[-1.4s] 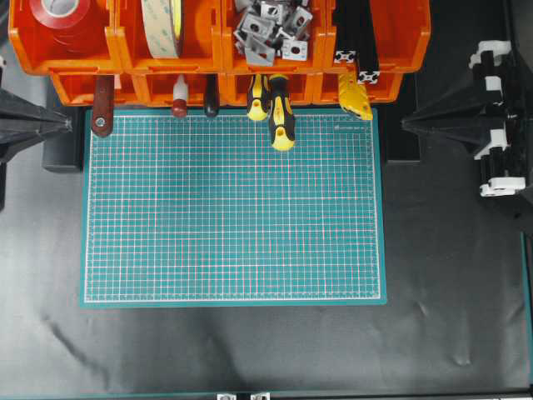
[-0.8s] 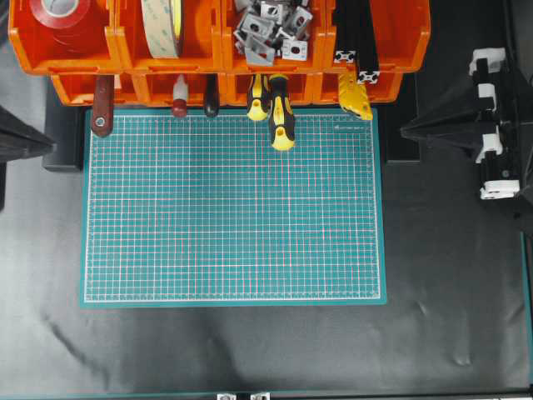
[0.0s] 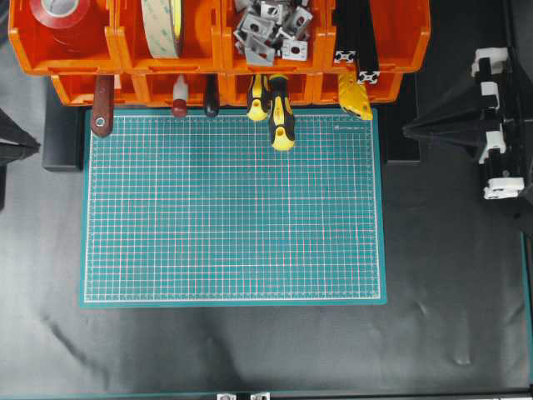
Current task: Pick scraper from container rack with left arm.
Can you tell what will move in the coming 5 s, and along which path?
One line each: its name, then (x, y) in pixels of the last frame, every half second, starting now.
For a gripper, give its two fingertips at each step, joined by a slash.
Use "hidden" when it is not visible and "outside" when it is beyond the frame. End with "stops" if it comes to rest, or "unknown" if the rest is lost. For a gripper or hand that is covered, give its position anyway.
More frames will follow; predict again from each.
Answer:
scraper with brown wooden handle: (105, 68) (105, 68) (105, 68) (105, 68) (105, 68) (105, 68) (105, 68) (105, 69) (100, 85) (139, 137) (178, 189)
left gripper: (39, 145)/(39, 149) (53, 139)/(54, 144) (97, 142)/(100, 147) (111, 148)/(115, 160) (101, 105)/(115, 148) (105, 97)/(117, 145) (108, 103)/(115, 137) (106, 110)/(112, 128) (95, 127)/(100, 144) (125, 173)/(124, 194) (154, 219)/(149, 243)
right gripper: (403, 128)/(403, 133) (406, 126)/(406, 131) (415, 122)/(415, 127) (420, 120)/(420, 125) (425, 119)/(425, 124) (426, 118)/(426, 123) (427, 116)/(427, 121) (428, 116)/(428, 121) (428, 116)/(428, 121) (434, 113)/(434, 118) (439, 110)/(439, 115)

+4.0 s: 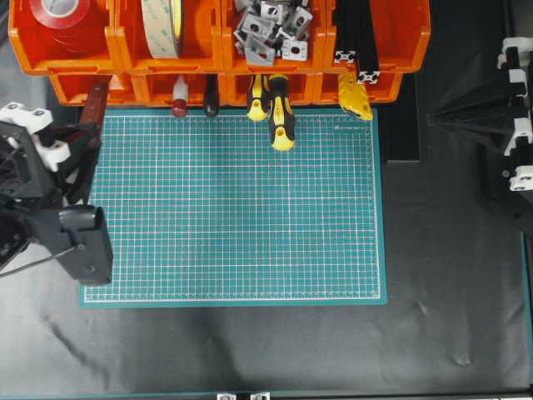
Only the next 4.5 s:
scraper with brown wooden handle: (99, 84) (138, 136) (177, 188) (208, 216) (227, 208) (246, 199) (259, 195) (261, 198) (250, 209) (239, 221)
left gripper: (95, 126)/(99, 143) (124, 172)/(124, 193) (153, 219)/(148, 242) (180, 242)/(174, 265) (205, 229)/(202, 246) (229, 216)/(229, 227) (248, 203)/(242, 224) (252, 195)/(232, 236) (243, 193)/(225, 237) (237, 193)/(221, 239)
right gripper: (428, 116)/(428, 121) (433, 113)/(433, 118) (439, 110)/(439, 115) (442, 108)/(442, 113) stops

